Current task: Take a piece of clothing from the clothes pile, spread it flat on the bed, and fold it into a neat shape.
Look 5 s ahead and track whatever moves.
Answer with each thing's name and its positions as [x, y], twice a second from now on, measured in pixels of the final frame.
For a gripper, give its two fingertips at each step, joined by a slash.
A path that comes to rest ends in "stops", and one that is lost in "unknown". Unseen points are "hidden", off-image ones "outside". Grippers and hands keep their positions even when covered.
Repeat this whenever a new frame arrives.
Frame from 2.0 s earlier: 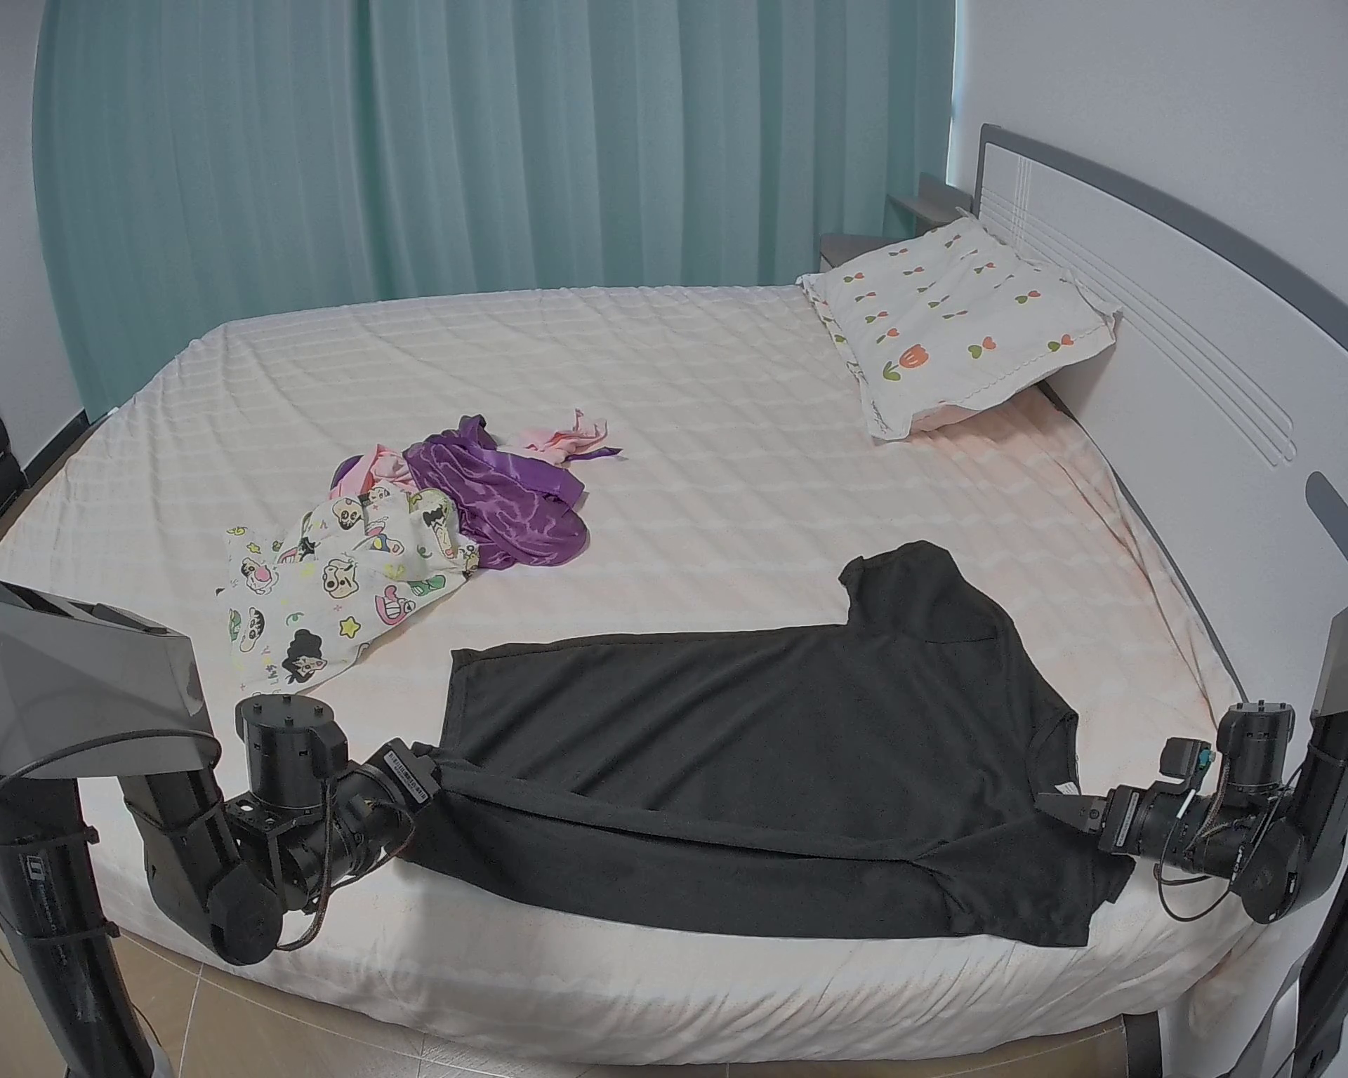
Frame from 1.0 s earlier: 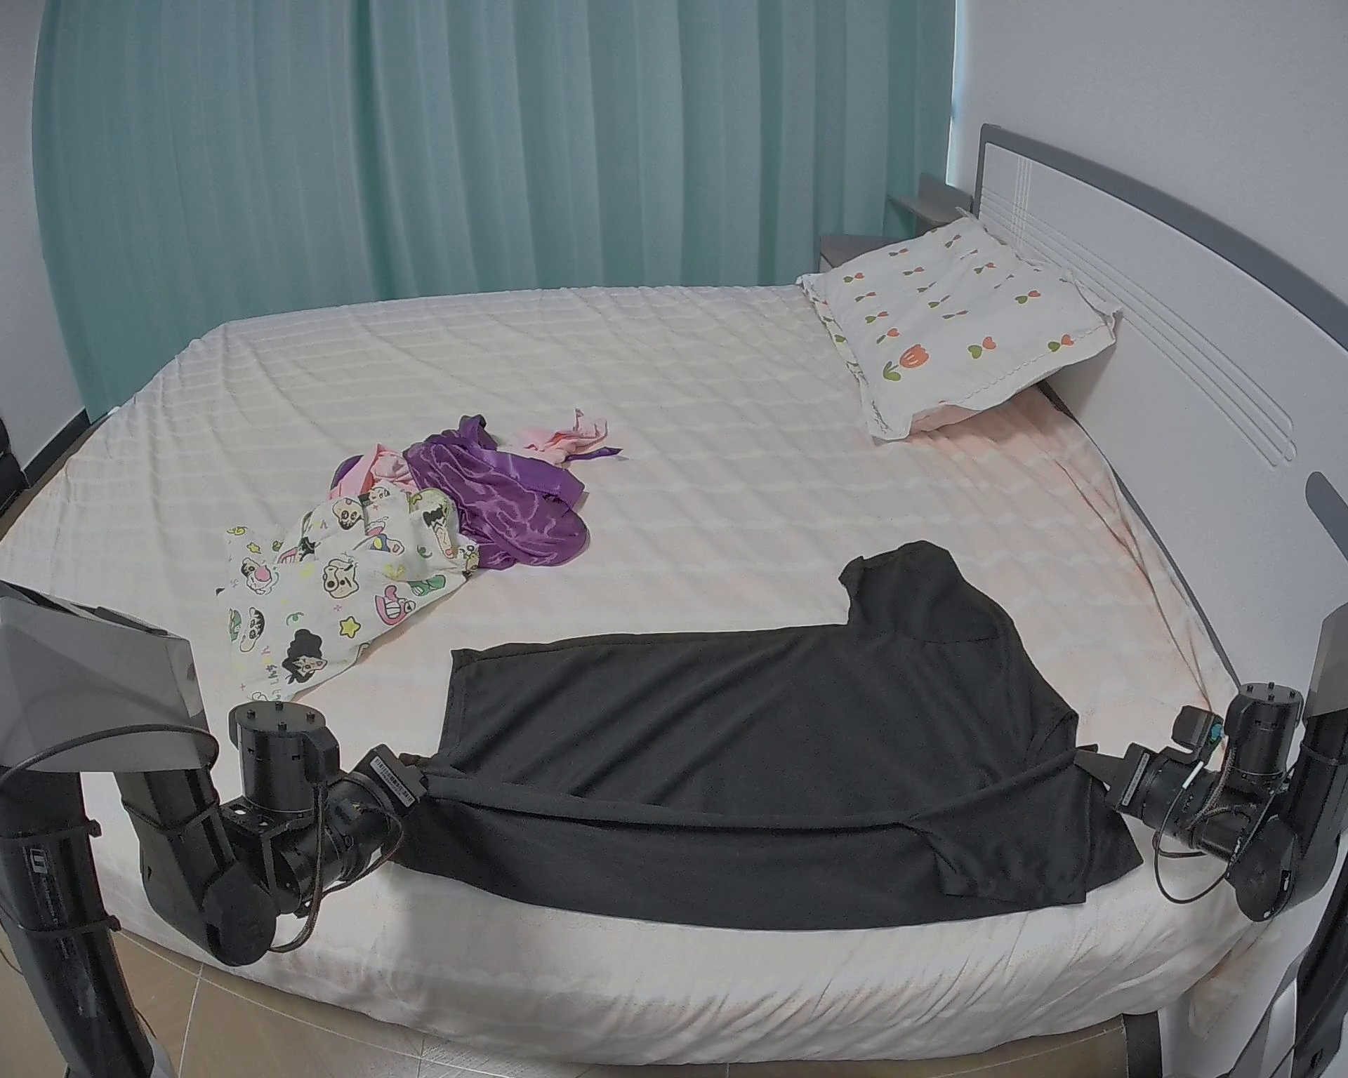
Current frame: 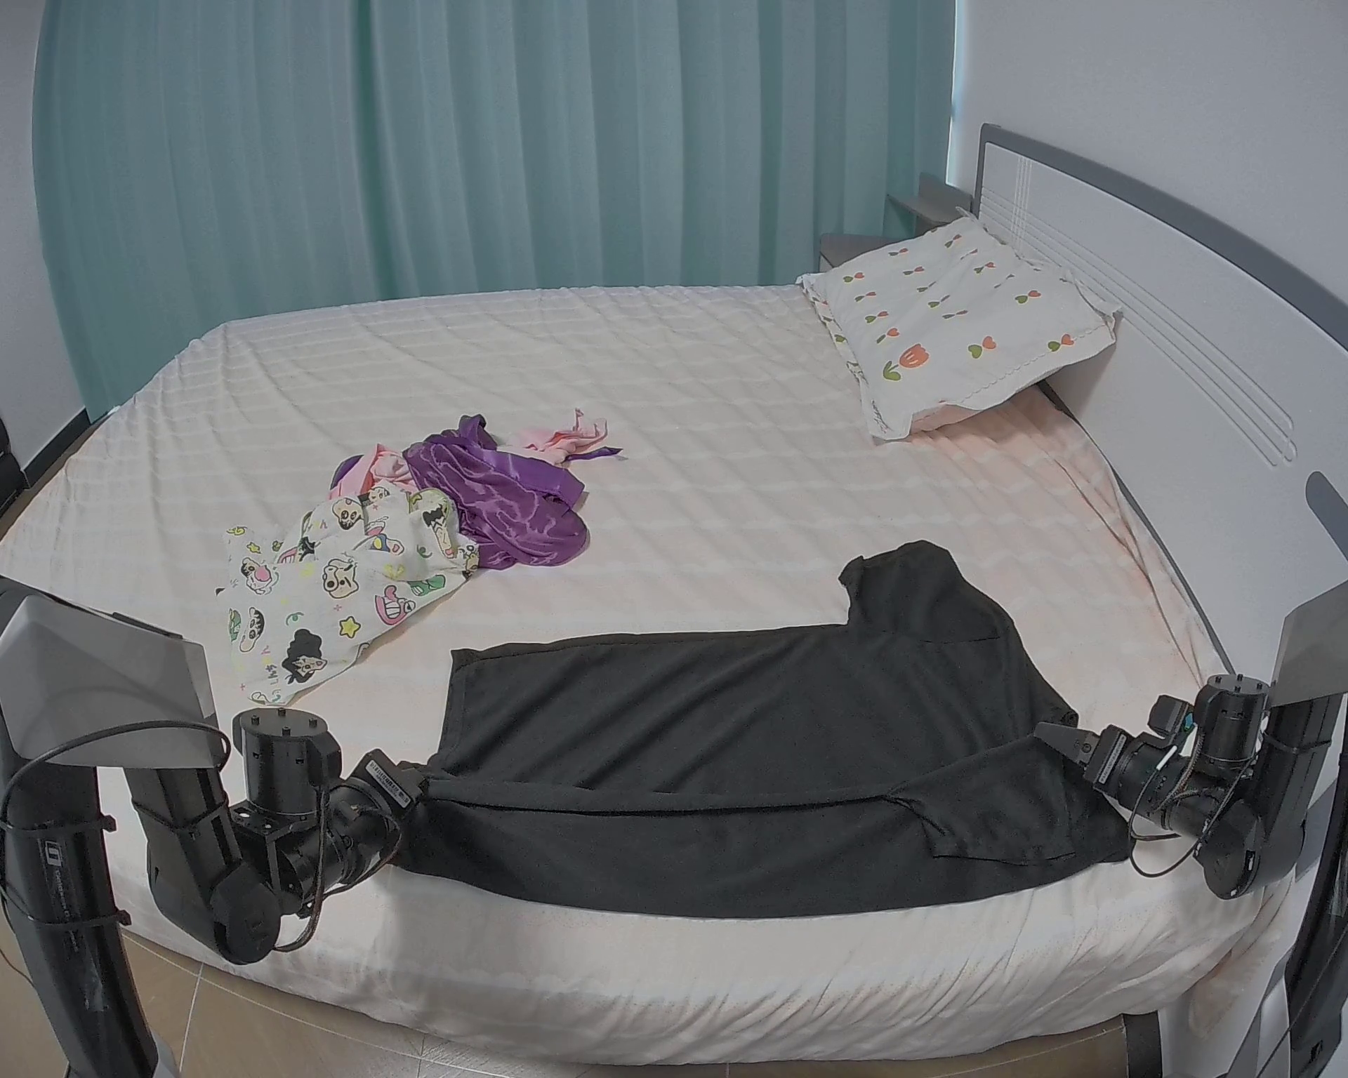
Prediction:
robot's left gripper: [409, 789]/[419, 777] [359, 773]/[408, 701] [380, 779]/[449, 723] [399, 777]/[482, 757] [416, 777]/[425, 774] [410, 770]/[415, 767] [410, 768]/[414, 765] [409, 770]/[414, 767] [409, 765]/[413, 762] [401, 757]/[404, 754] [383, 771]/[387, 767]
robot's right gripper: [1043, 726]/[1084, 751] [1068, 685]/[1105, 729] [1072, 683]/[1109, 727] [1069, 692]/[1107, 736] [1061, 706]/[1102, 746] [1034, 724]/[1081, 753] [1032, 736]/[1062, 749] [1065, 709]/[1067, 710] [1074, 684]/[1076, 685] [1077, 687]/[1079, 689] [1095, 700]/[1097, 702]

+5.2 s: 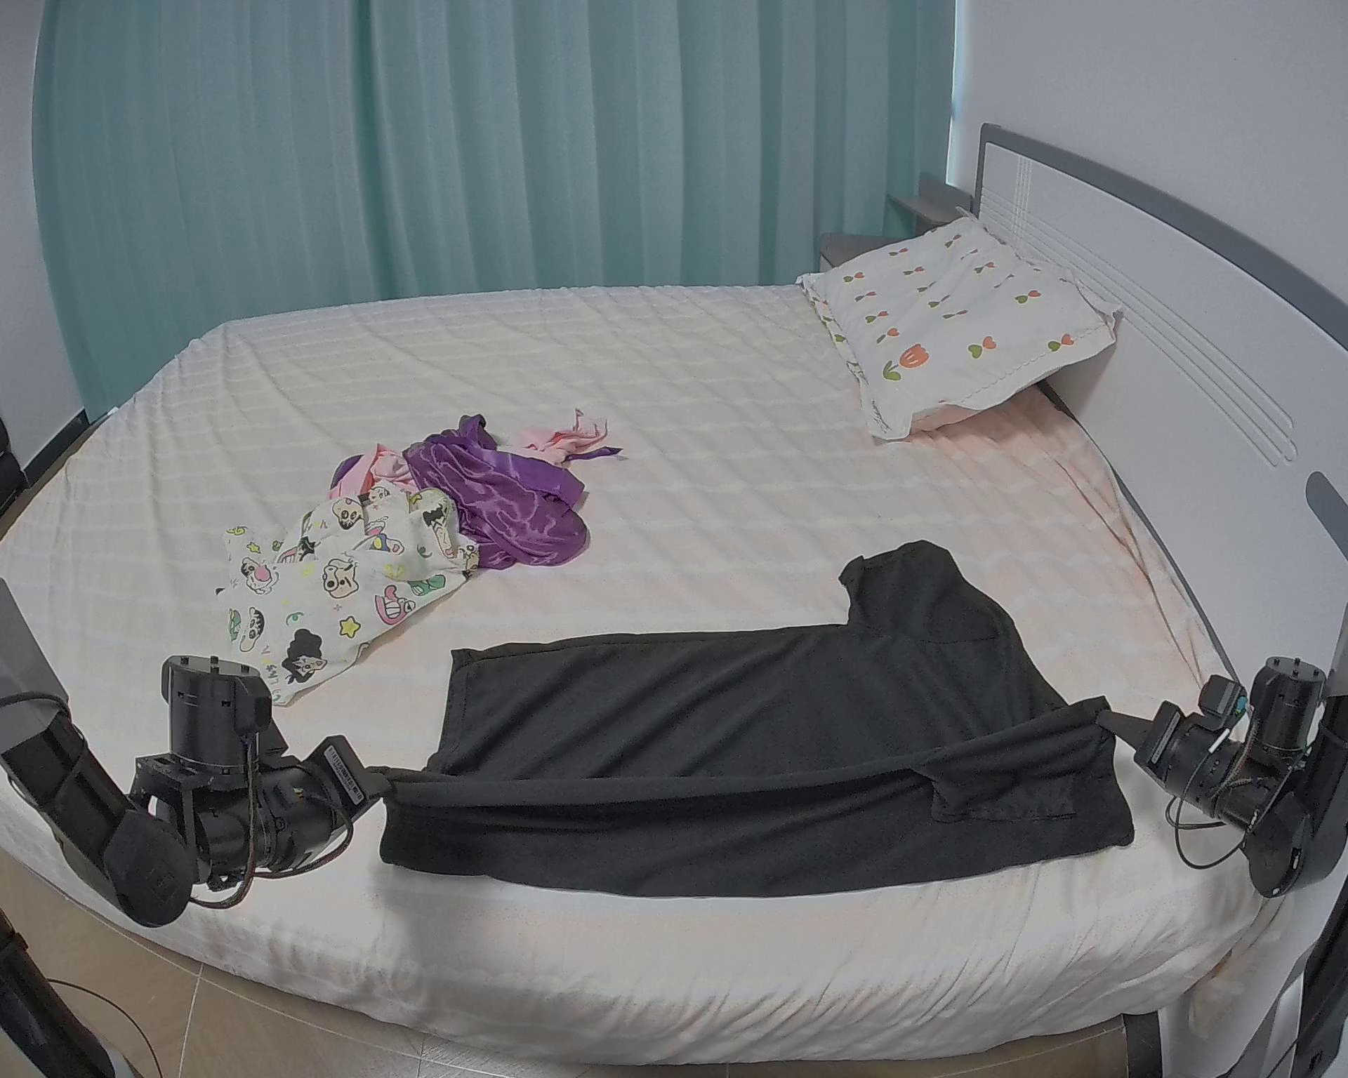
black T-shirt: [790, 747] [791, 750] [794, 752] [796, 750] [793, 748] [789, 747] [788, 747] [788, 747] [788, 761] [789, 795] [791, 822]
robot's left gripper: [383, 787]/[387, 783] [374, 813]/[378, 809] [344, 796]/[348, 792] [332, 808]/[336, 805] [350, 778]/[353, 774] [380, 755]/[383, 751] [411, 763]/[414, 760] [406, 783]/[442, 750] [359, 772]/[416, 705] [344, 746]/[387, 664] [369, 741]/[419, 668]
robot's right gripper: [1105, 714]/[1107, 716] [1131, 727]/[1132, 729] [1137, 725]/[1139, 726] [1152, 707]/[1153, 709] [1142, 688]/[1144, 689] [1119, 696]/[1121, 698] [1097, 714]/[1098, 716] [1072, 721]/[1097, 746] [1087, 693]/[1122, 728] [1093, 664]/[1128, 704] [1080, 676]/[1117, 715]

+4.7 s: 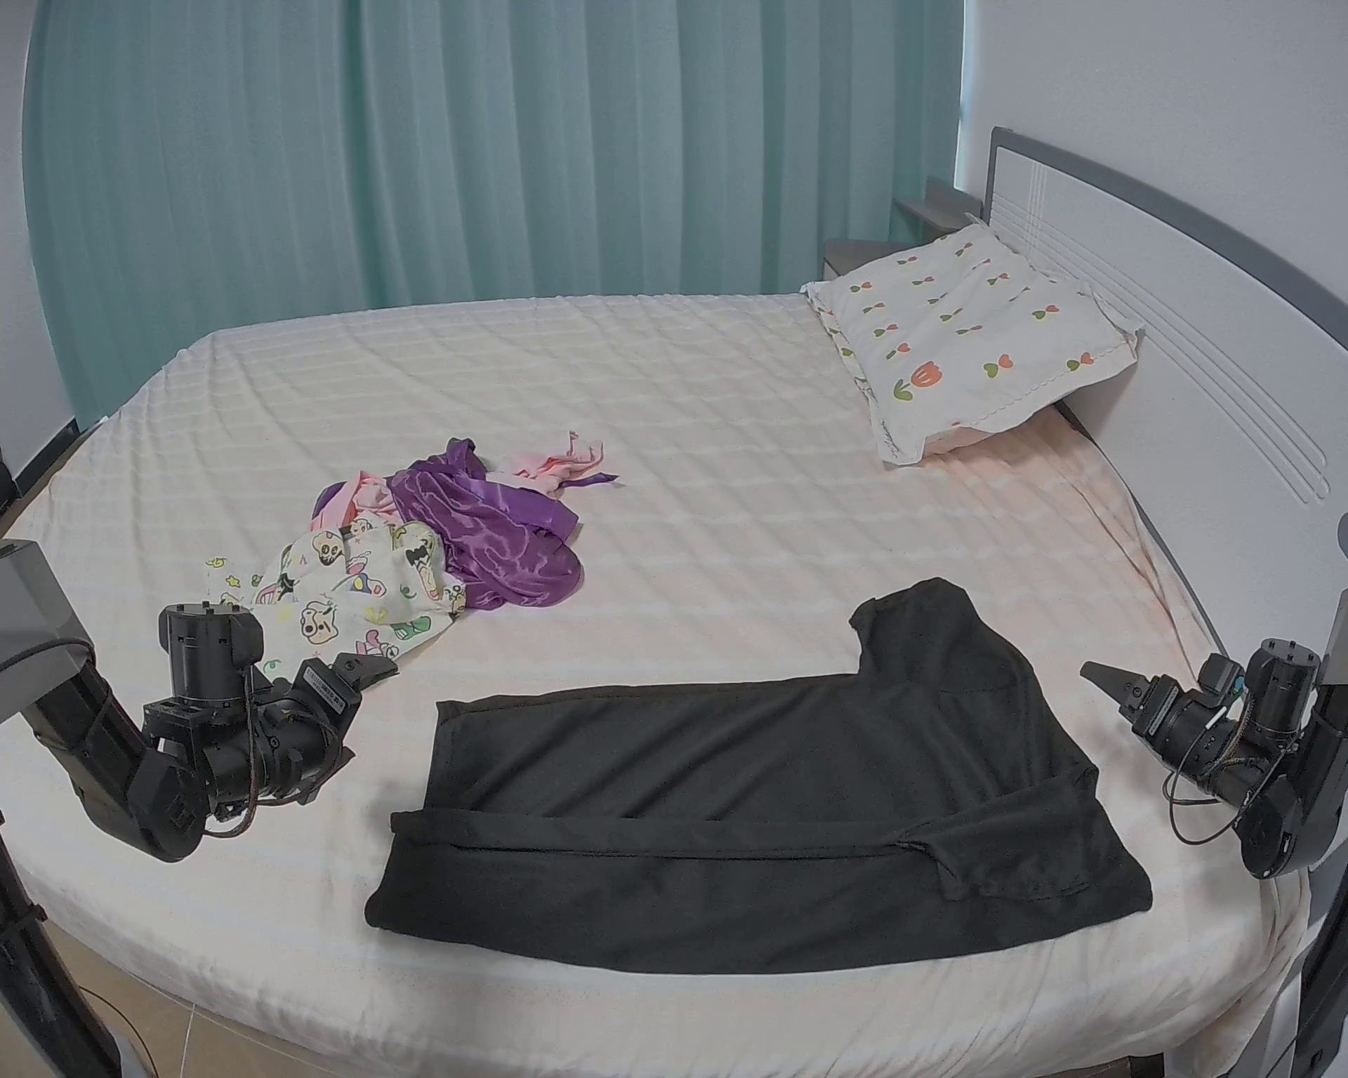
robot's left gripper: [351, 750]/[393, 669] [386, 746]/[443, 684] [427, 749]/[490, 699] [447, 709]/[450, 706] [422, 671]/[426, 668] [423, 675]/[426, 672] [422, 677]/[426, 674] [422, 684]/[426, 681] [422, 684]/[426, 681] [418, 674]/[421, 670] [405, 658]/[409, 655]
robot's right gripper: [1088, 667]/[1125, 707] [1077, 680]/[1114, 719] [1077, 686]/[1114, 726] [1076, 687]/[1113, 726] [1076, 689]/[1113, 728] [1073, 674]/[1110, 712] [1017, 635]/[1060, 671] [966, 624]/[1012, 661] [988, 652]/[990, 655] [1016, 629]/[1018, 631] [1042, 599]/[1044, 601]

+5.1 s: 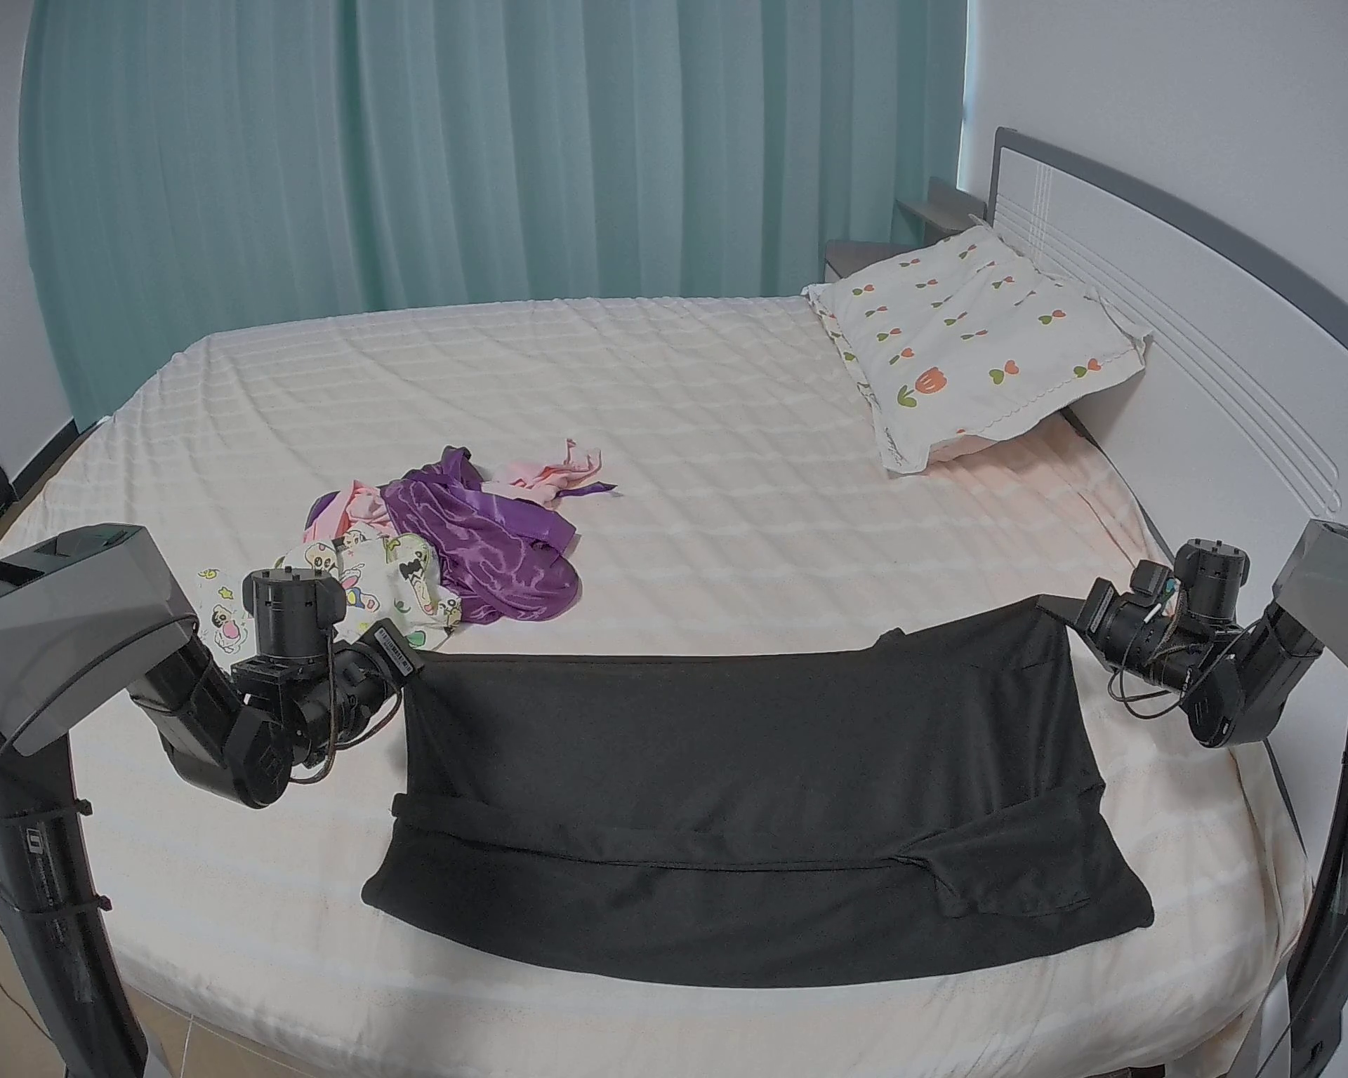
black T-shirt: [769, 798] [769, 810] [771, 838] [773, 865] [773, 865] [772, 841] [771, 810] [771, 794] stops
robot's left gripper: [402, 658]/[405, 654] [391, 676]/[394, 673] [378, 738]/[382, 735] [373, 808]/[412, 787] [346, 843]/[406, 793] [317, 798]/[350, 723] [339, 816]/[359, 731] [368, 838]/[377, 745] [374, 855]/[385, 764] stops
robot's right gripper: [1044, 600]/[1046, 602] [1076, 610]/[1078, 612] [1092, 717]/[1094, 719] [1083, 792]/[1087, 793] [1086, 763]/[1124, 787] [1115, 774]/[1143, 813] [1081, 774]/[1109, 843] [1006, 743]/[1035, 826] [974, 764]/[1008, 842] [970, 764]/[1001, 844] [979, 759]/[1008, 834]

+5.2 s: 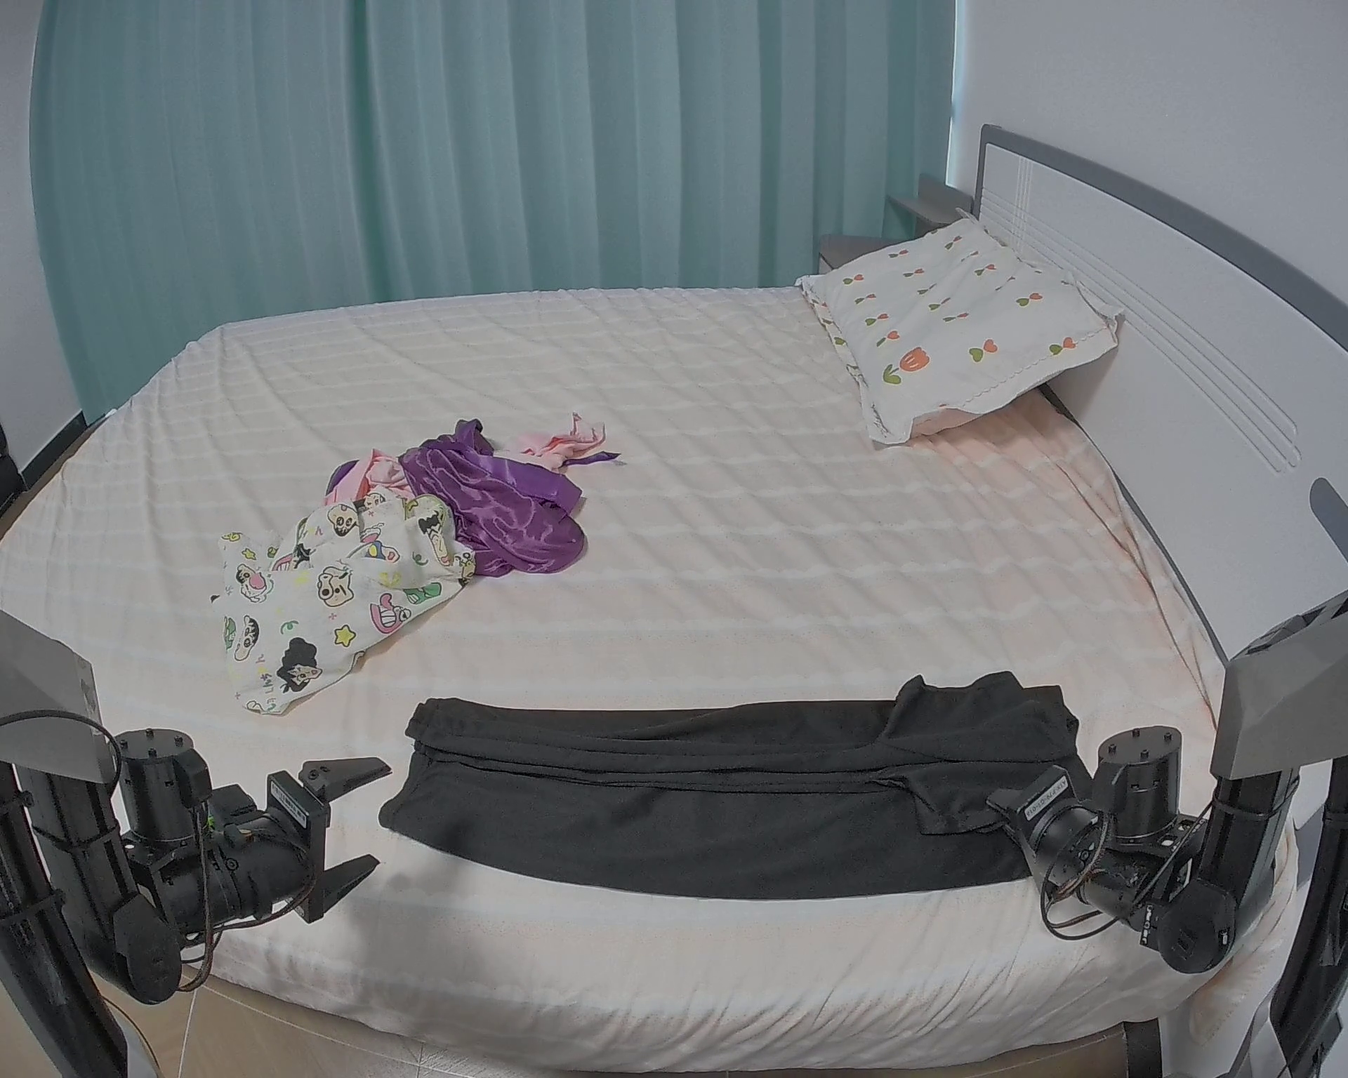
robot's right gripper: [996, 795]/[1005, 816] [1004, 833]/[1006, 837] [1013, 853]/[1015, 856] [1014, 862]/[1017, 865] [999, 854]/[1027, 881] [1021, 797]/[1070, 856] [1042, 767]/[1087, 829] [1031, 751]/[1074, 814] [1053, 779]/[1060, 791] [1069, 773]/[1071, 777] [1071, 773]/[1076, 783]

